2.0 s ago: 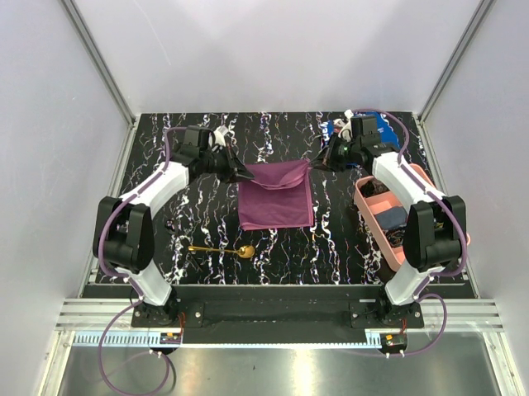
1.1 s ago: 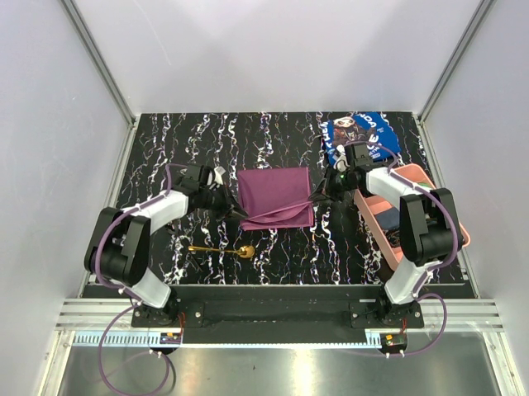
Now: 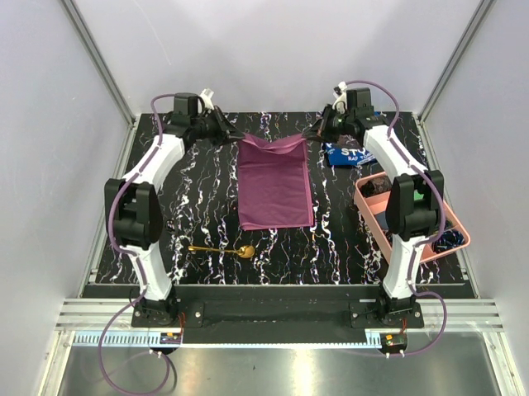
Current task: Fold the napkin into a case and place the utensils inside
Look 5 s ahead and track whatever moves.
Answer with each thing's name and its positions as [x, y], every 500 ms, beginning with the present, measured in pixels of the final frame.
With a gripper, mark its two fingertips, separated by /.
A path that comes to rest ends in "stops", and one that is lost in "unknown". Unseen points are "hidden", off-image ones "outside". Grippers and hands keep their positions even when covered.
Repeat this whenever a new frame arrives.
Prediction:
purple napkin: [274, 180] [274, 196] [274, 202] [275, 204] [275, 204] [276, 204] [275, 205] [277, 204] [272, 200] stops
robot's left gripper: [244, 136]/[244, 136] [245, 194]/[245, 194] [247, 216]/[247, 216] [251, 226]/[253, 225] [240, 224]/[250, 217] [256, 226]/[261, 222] [250, 238]/[259, 232] [243, 222]/[254, 215] [244, 209]/[254, 202] [236, 208]/[246, 203] [235, 218]/[244, 213]
robot's right gripper: [305, 137]/[305, 137] [308, 179]/[308, 179] [308, 199]/[308, 199] [311, 202]/[311, 202] [317, 206]/[323, 209] [308, 208]/[312, 209] [310, 216]/[314, 217] [309, 213]/[317, 215] [300, 215]/[307, 218] stops

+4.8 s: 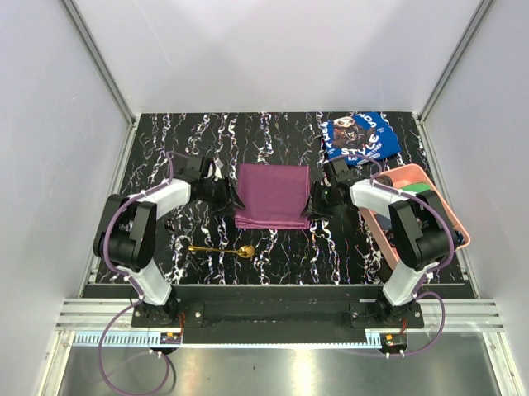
robot's left gripper: [236, 213]/[245, 208] [234, 223]/[243, 218] [237, 222]/[242, 219] [239, 220]/[239, 220] [240, 221]/[240, 221] [240, 221]/[240, 221] [240, 221]/[240, 221] [241, 218]/[241, 218] [246, 225]/[246, 225] [248, 232]/[248, 232] [253, 224]/[253, 224]
robot's right gripper: [302, 216]/[308, 218] [300, 219]/[306, 221] [302, 219]/[309, 219] [304, 222]/[311, 222] [301, 220]/[308, 220] [302, 221]/[309, 221] [305, 222]/[308, 221] [307, 219]/[307, 219] [309, 219]/[309, 219] [312, 221]/[312, 221] [313, 213]/[313, 213]

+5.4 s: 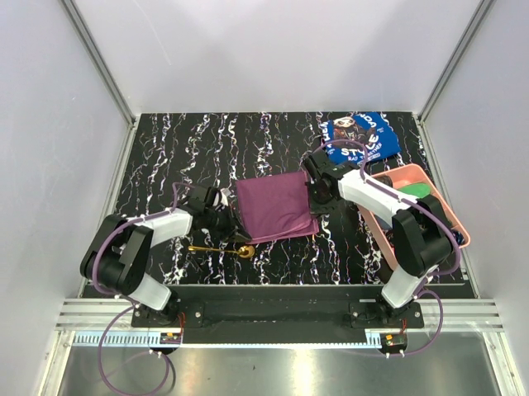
robot's left gripper: [251, 239]/[251, 239] [240, 243]/[252, 236] [252, 207]/[256, 205] [248, 231]/[253, 229] [242, 235]/[253, 231] [241, 235]/[252, 231] [241, 236]/[251, 233] [244, 237]/[246, 236] [244, 241]/[245, 240] stops
robot's right gripper: [315, 217]/[315, 217] [314, 223]/[325, 222] [306, 213]/[319, 213] [316, 227]/[325, 227] [317, 224]/[320, 224] [317, 224]/[320, 225] [318, 226]/[321, 226] [318, 223]/[318, 223] [267, 193]/[267, 193] [251, 186]/[251, 186] [245, 187]/[245, 187]

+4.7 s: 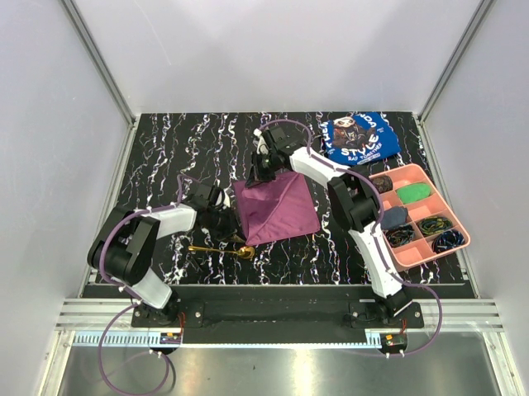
robot's left gripper: [245, 240]/[246, 240] [245, 240]/[246, 240] [229, 208]/[244, 203] [238, 183]/[245, 181] [240, 186]/[244, 185] [241, 187]/[241, 187] [235, 186]/[235, 186] [234, 186]/[234, 186] [233, 188]/[233, 188] stops
robot's right gripper: [248, 187]/[248, 187] [241, 184]/[244, 184] [271, 165]/[281, 169] [287, 183]/[290, 184] [284, 192]/[285, 192] [258, 211]/[259, 212] [255, 218]/[256, 218] [249, 231]/[249, 231] [254, 241]/[254, 241] [279, 177]/[281, 178] [278, 170]/[278, 171]

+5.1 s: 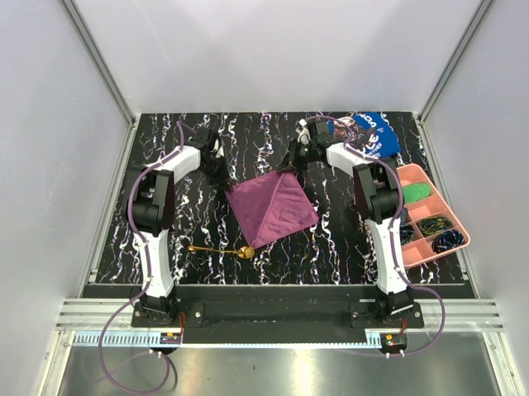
purple napkin: [272, 207] [273, 204] [273, 204] [274, 204] [274, 204] [274, 203] [274, 202] [274, 201] [273, 201] [273, 200] [256, 198]
robot's left gripper: [231, 190]/[232, 189] [224, 189]/[234, 186] [217, 182]/[234, 174] [228, 189]/[241, 182] [228, 192]/[238, 187] [230, 191]/[236, 188] [229, 190]/[237, 185] [228, 192]/[239, 186] [229, 193]/[239, 186] [232, 192]/[241, 187] [236, 186]/[236, 186]
robot's right gripper: [278, 171]/[278, 171] [280, 167]/[282, 168] [272, 167]/[286, 167] [248, 209]/[264, 203] [246, 226]/[256, 221] [248, 234]/[256, 229] [247, 235]/[256, 228] [253, 229]/[253, 229] [257, 226]/[257, 226] [256, 226]/[256, 226] [249, 219]/[249, 219]

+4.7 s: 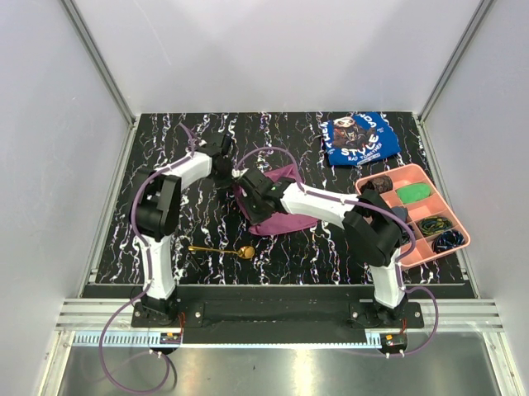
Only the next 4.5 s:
purple napkin: [274, 200] [239, 197] [208, 189] [215, 192] [243, 202] [246, 204] [248, 205] [253, 204] [258, 202] [260, 203]
robot's left gripper: [232, 190]/[237, 187] [220, 182]/[220, 182] [185, 142]/[185, 142] [250, 163]/[250, 163] [267, 162]/[278, 158] [227, 162]/[242, 158] [227, 180]/[237, 174] [236, 180]/[241, 176] [225, 178]/[235, 172] [204, 177]/[215, 168]
robot's right gripper: [253, 221]/[253, 221] [238, 217]/[238, 217] [187, 199]/[187, 199] [248, 211]/[248, 211] [271, 224]/[272, 225] [276, 219]/[290, 221] [285, 219]/[285, 219] [298, 204]/[308, 204] [295, 210]/[297, 210] [299, 211]/[310, 209]

